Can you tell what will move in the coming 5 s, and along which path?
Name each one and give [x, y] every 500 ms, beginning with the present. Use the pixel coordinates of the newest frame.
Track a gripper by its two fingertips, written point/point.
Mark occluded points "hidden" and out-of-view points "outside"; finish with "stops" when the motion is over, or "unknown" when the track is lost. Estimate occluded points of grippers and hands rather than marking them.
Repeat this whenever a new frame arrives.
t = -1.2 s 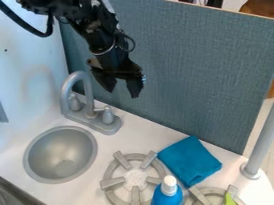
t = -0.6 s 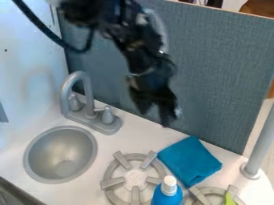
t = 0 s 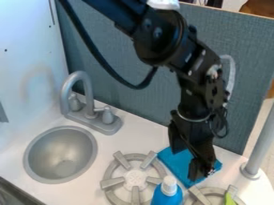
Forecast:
blue bottle with white cap: [167, 199] [167, 199] [167, 199] [167, 200] [167, 202] [167, 199] [163, 168] [156, 130] [150, 121] [145, 121] [143, 121]
black robot gripper: [175, 153]/[193, 180] [166, 161]/[184, 189] [165, 170]/[182, 197] [164, 177]/[179, 201] [165, 182]/[177, 202] [165, 181]/[175, 197] [158, 143]/[169, 156] [149, 105]/[161, 116] [144, 99]/[156, 109] [141, 101]/[152, 109] [137, 103]/[152, 112]

